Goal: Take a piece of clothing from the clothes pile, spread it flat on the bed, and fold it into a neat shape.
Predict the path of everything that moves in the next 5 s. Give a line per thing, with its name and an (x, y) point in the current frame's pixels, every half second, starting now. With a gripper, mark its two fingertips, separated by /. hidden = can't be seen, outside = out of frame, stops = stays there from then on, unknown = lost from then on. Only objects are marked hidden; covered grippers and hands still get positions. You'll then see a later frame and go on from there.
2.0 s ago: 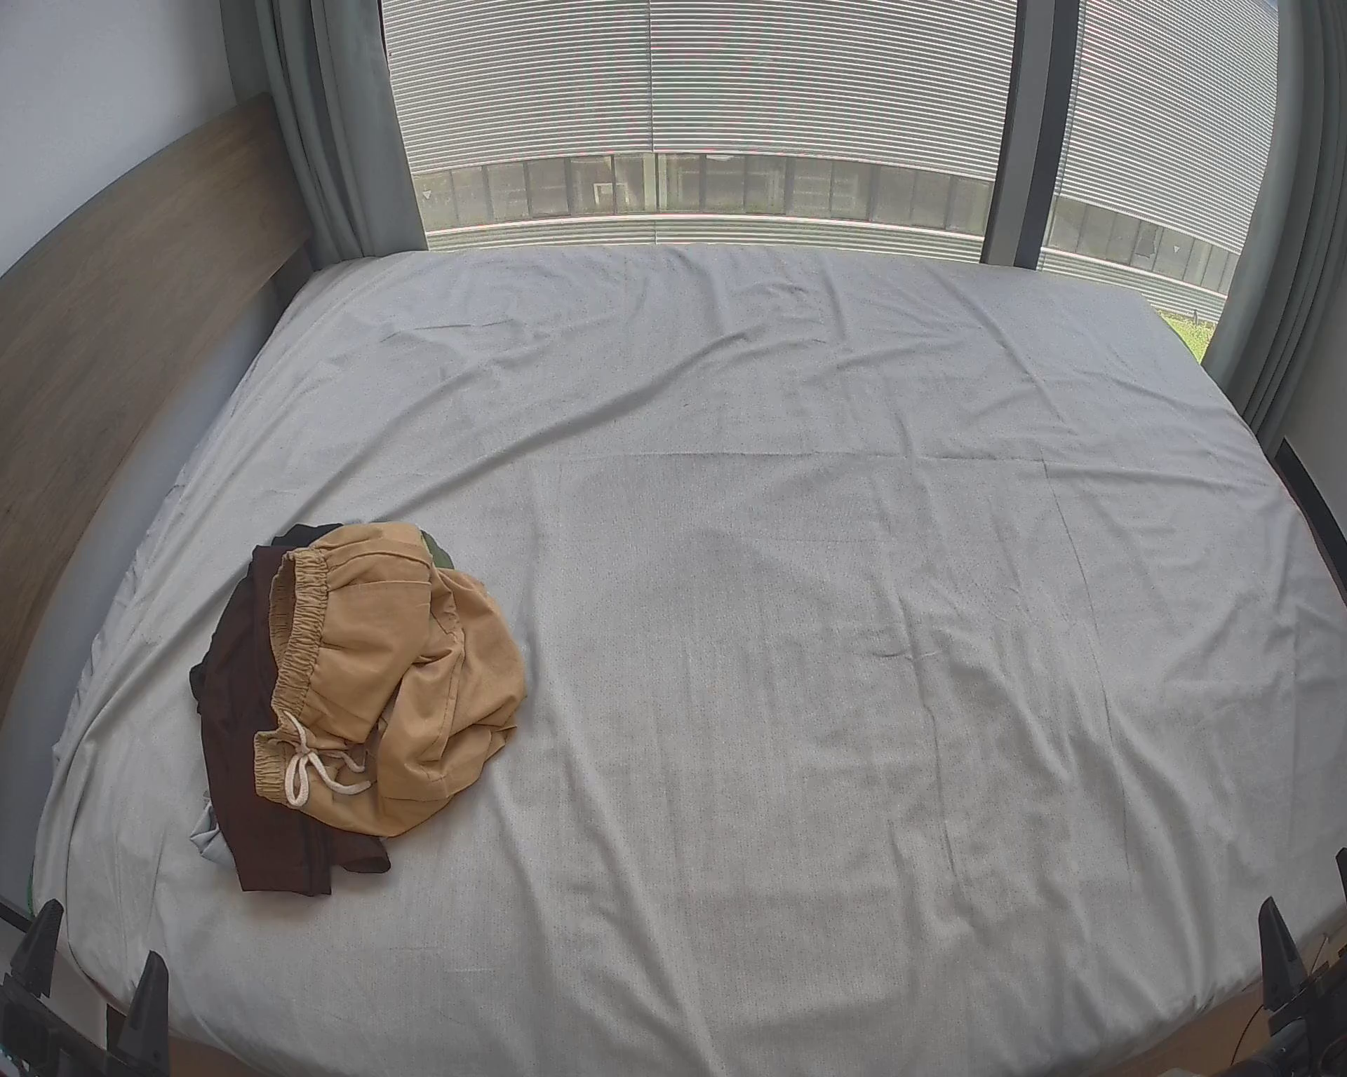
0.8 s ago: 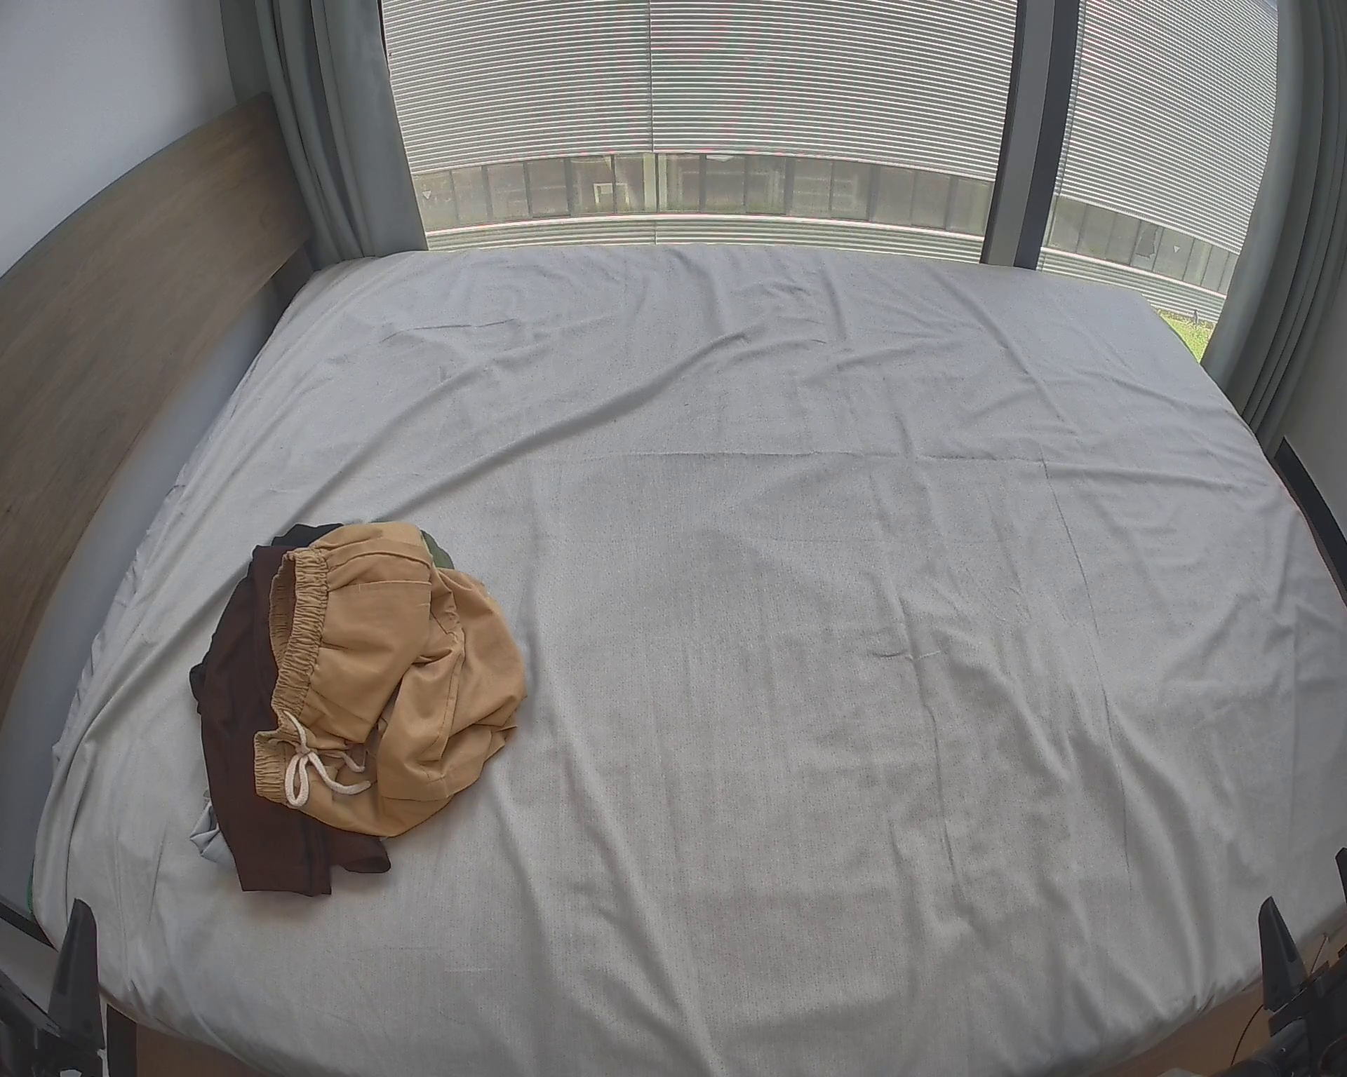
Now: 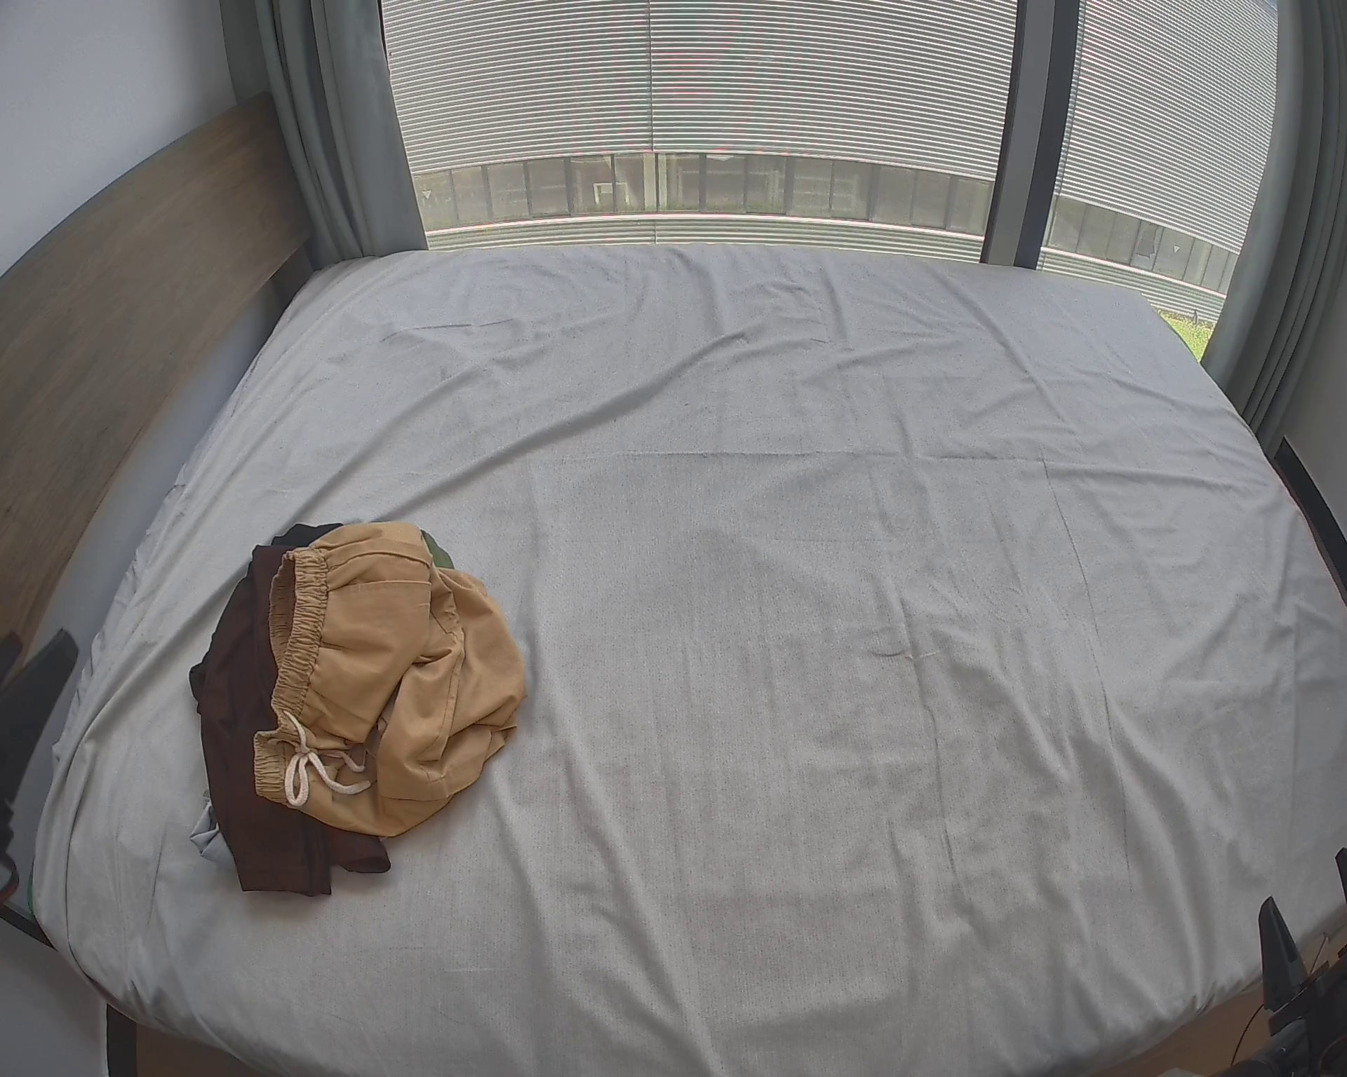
robot's left gripper: (16, 638)/(65, 643) (111, 539)/(185, 518) (169, 548)/(254, 525) (194, 549)/(274, 519) (218, 579)/(285, 536) (228, 591)/(290, 547) (262, 597)/(324, 555) (298, 591)/(360, 552) (318, 585)/(380, 548) (352, 575)/(357, 573) (377, 525)/(381, 522)

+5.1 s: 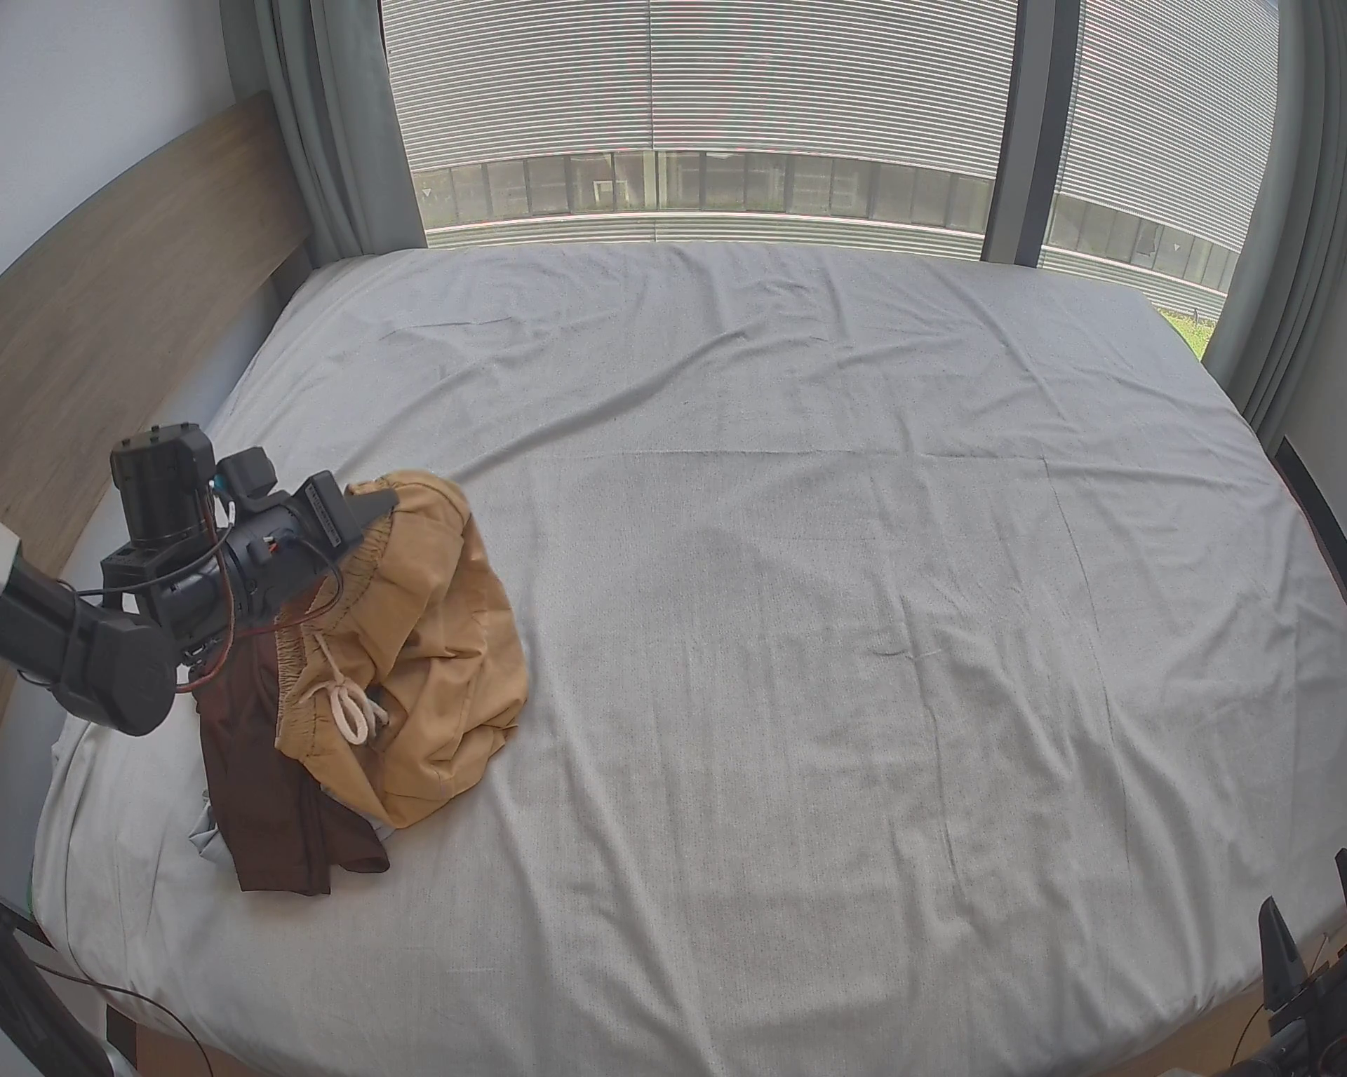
tan drawstring shorts: (406, 652) (476, 616) (510, 637) (549, 618) (633, 593) (628, 631) (624, 654) (621, 653) (620, 649) (621, 640) (620, 635)
robot's left gripper: (389, 501)/(393, 498) (419, 416)/(423, 413) (481, 453)/(485, 450) (517, 322)/(519, 317) (535, 251)/(535, 244) (555, 305)/(556, 300) (553, 366)/(555, 362) (548, 363)/(550, 359) (541, 356)/(544, 353) (541, 338)/(543, 334) (544, 329)/(546, 325)
robot's right gripper: (1274, 893)/(1343, 848) (1274, 893)/(1344, 848) (1275, 893)/(1344, 848) (1275, 893)/(1344, 848) (1275, 893)/(1344, 848) (1275, 893)/(1344, 848) (1274, 893)/(1344, 848) (1285, 882)/outside (1346, 776)/outside (1225, 610)/(1258, 626) (1051, 583)/(1110, 610)

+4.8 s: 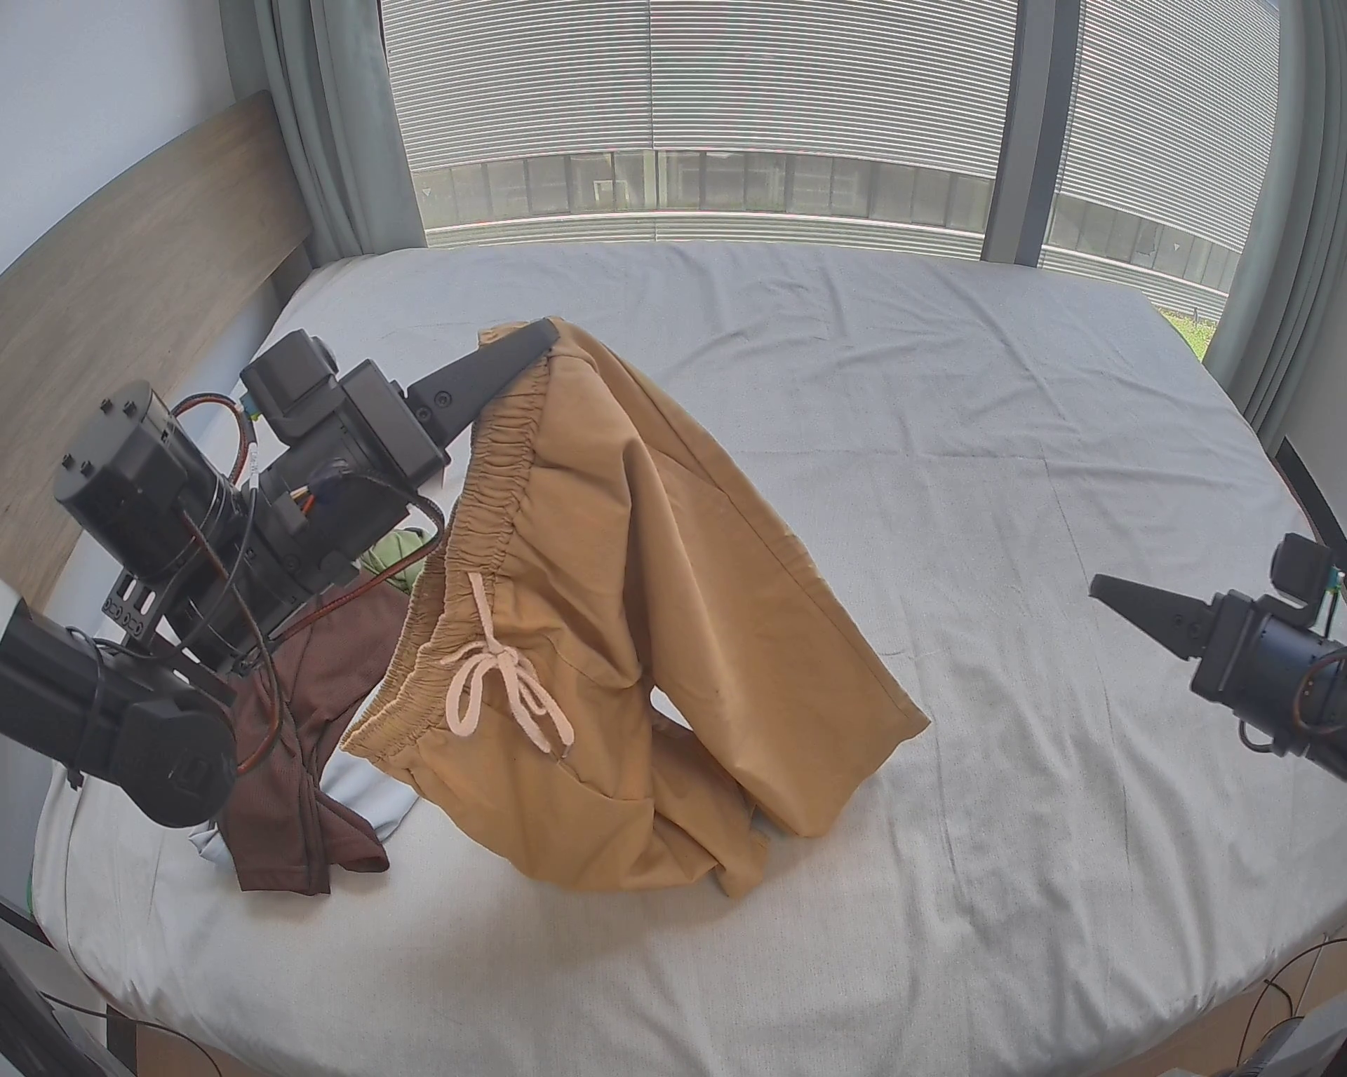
tan drawstring shorts: (621, 635) (620, 634) (619, 633) (619, 633) (617, 630) (618, 633) (615, 638) (609, 642) (603, 647) (604, 655) (614, 680)
robot's left gripper: (543, 330)/(545, 326) (545, 327)/(548, 323) (545, 325)/(548, 321) (545, 327)/(548, 323) (543, 321)/(545, 317) (546, 329)/(548, 325) (548, 331)/(550, 328) (544, 336)/(546, 332) (535, 352)/(537, 349) (533, 363)/(535, 360) (514, 444)/(516, 442)
robot's right gripper: (1104, 573)/(1155, 600) (1003, 615)/(1067, 638) (950, 658)/(1016, 679) (909, 702)/(972, 719) (866, 708)/(925, 726) (853, 674)/(901, 696) (849, 706)/(896, 726) (834, 717)/(879, 735) (842, 719)/(885, 738) (872, 722)/(874, 723) (931, 678)/(933, 679)

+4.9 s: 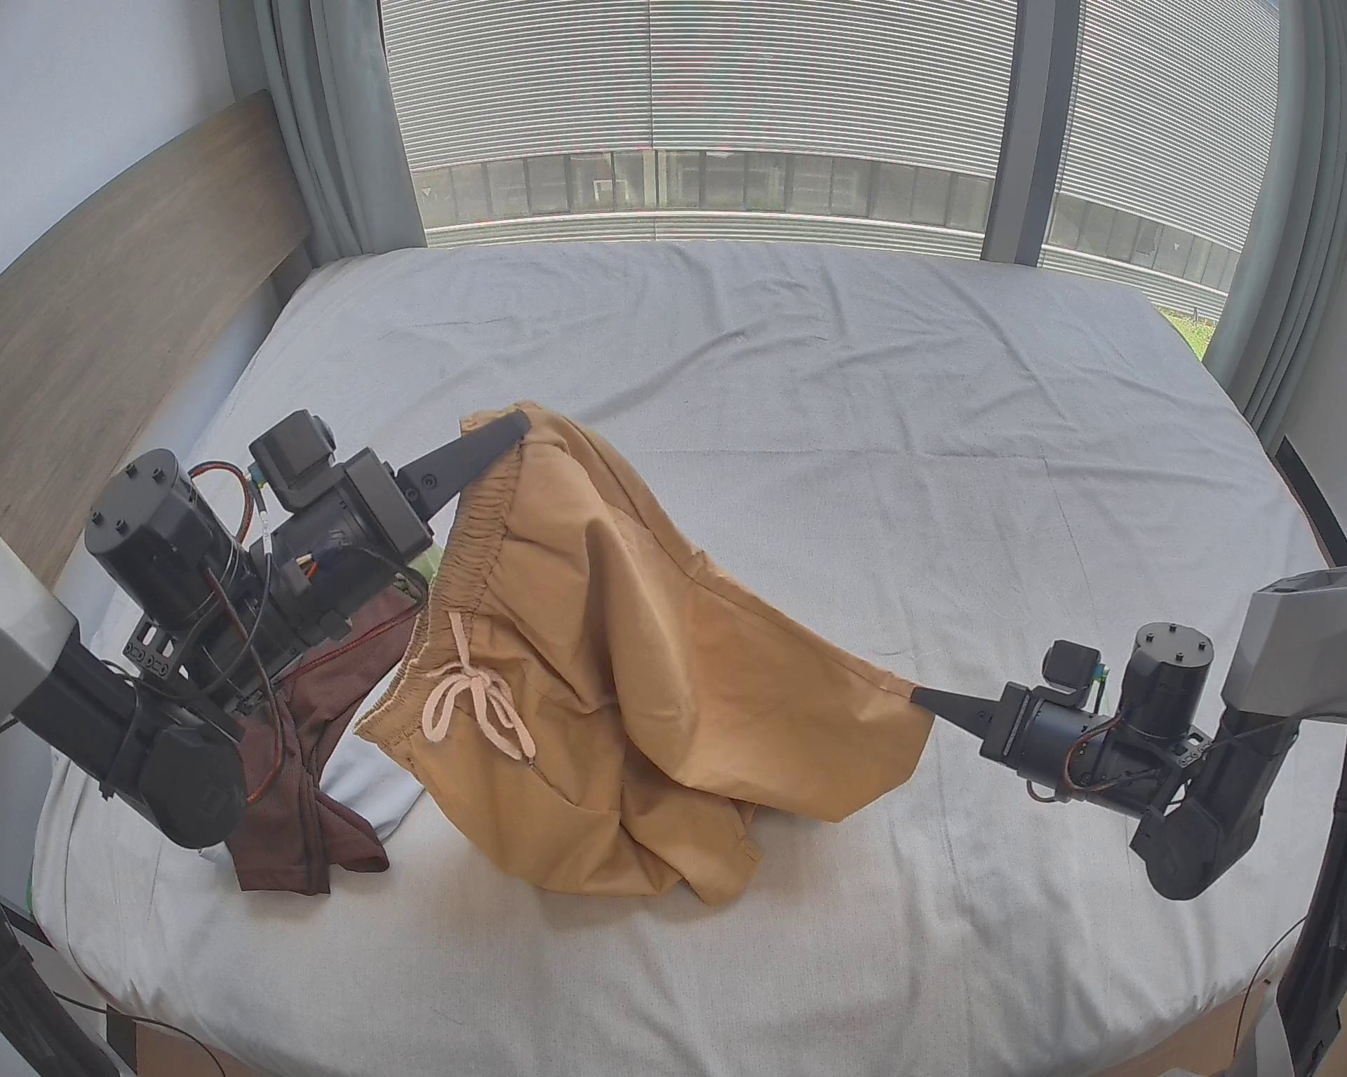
tan drawstring shorts: (610, 673) (628, 707) (641, 736) (633, 743) (633, 743) (633, 743) (635, 743) (637, 739) (650, 711) (659, 671) (661, 650)
robot's left gripper: (517, 419)/(519, 417) (491, 559)/(493, 559) (473, 590)/(476, 590) (476, 601)/(479, 601) (481, 600)/(484, 600) (480, 599)/(483, 599) (484, 603)/(487, 603) (484, 598)/(487, 598) (485, 564)/(487, 564) (476, 487)/(478, 487) (464, 444)/(466, 443)
robot's right gripper: (916, 689)/(918, 690) (1003, 632)/(1005, 633) (948, 715)/(950, 716) (914, 753)/(928, 756) (880, 737)/(923, 744) (848, 724)/(891, 730) (844, 702)/(887, 715) (869, 700)/(873, 701) (903, 623)/(905, 624) (951, 568)/(953, 569) (964, 539)/(965, 540)

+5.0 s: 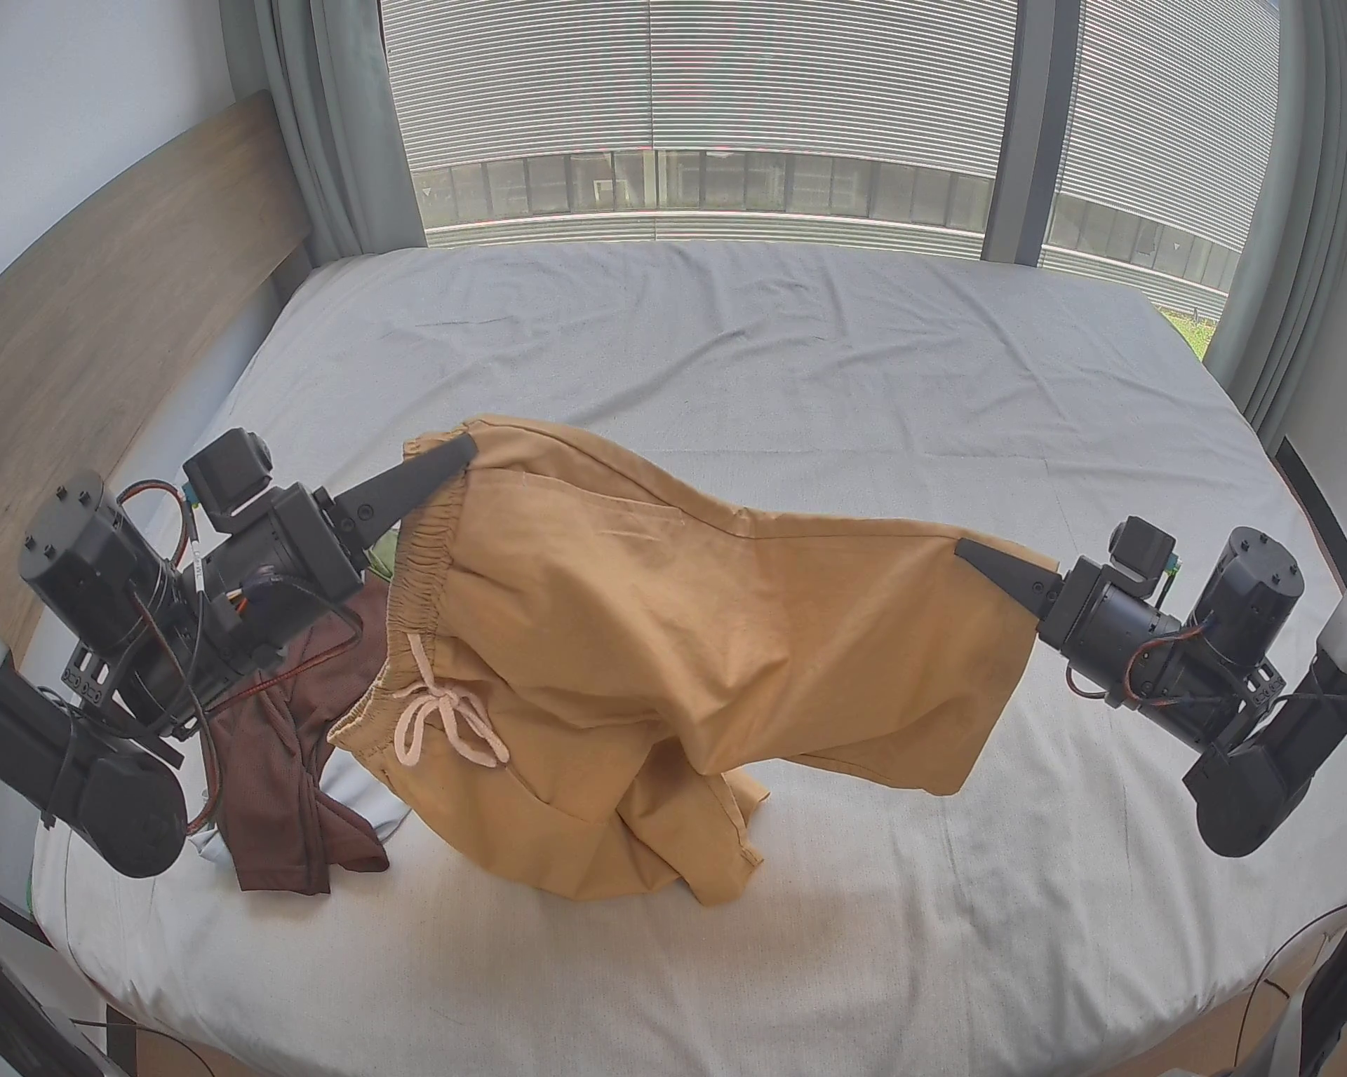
tan drawstring shorts: (661, 650) (671, 612) (701, 587) (718, 576) (730, 569) (719, 572) (713, 558) (705, 573) (697, 595) (689, 604) (683, 615)
robot's left gripper: (464, 444)/(466, 443) (441, 388)/(443, 385) (424, 380)/(425, 377) (406, 397)/(408, 394) (393, 443)/(394, 440) (374, 410)/(376, 407) (363, 383)/(364, 380) (366, 416)/(368, 413) (389, 419)/(391, 415) (448, 415)/(450, 412) (480, 411)/(483, 408)
robot's right gripper: (964, 539)/(965, 540) (990, 483)/(991, 484) (1039, 423)/(1040, 424) (1080, 348)/(1081, 351) (1093, 354)/(1094, 356) (1085, 389)/(1086, 391) (1084, 366)/(1086, 367) (1074, 397)/(1076, 399) (1035, 412)/(1036, 414) (990, 418)/(992, 420) (959, 429)/(961, 430)

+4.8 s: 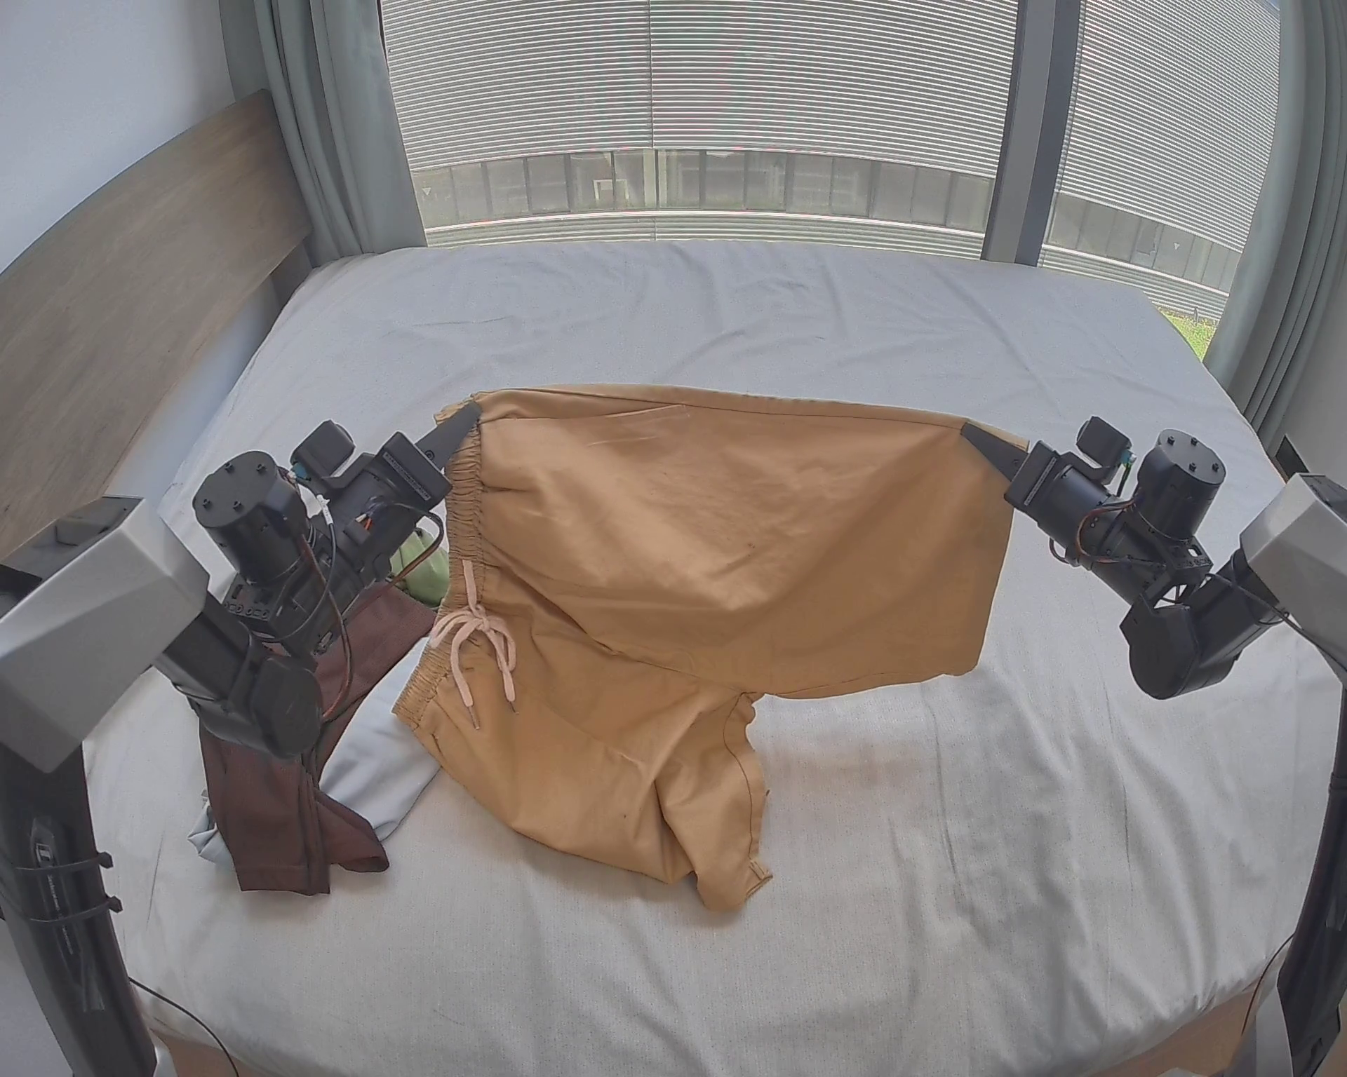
tan drawstring shorts: (688, 610) (677, 621) (666, 637) (663, 665) stops
robot's left gripper: (470, 412)/(473, 410) (482, 411)/(485, 409) (467, 438)/(512, 397) (441, 474)/(492, 430) (409, 572)/(461, 546) (391, 609)/(448, 599) (392, 626)/(449, 615) (398, 635)/(455, 624) stops
robot's right gripper: (970, 424)/(972, 425) (956, 426)/(958, 428) (936, 417)/(975, 443) (907, 507)/(949, 530) (848, 667)/(903, 667) (780, 794)/(842, 771) (761, 832)/(824, 805) (744, 854)/(807, 824) (718, 859)/(781, 828) (746, 841)/(749, 840) (759, 816)/(794, 799)

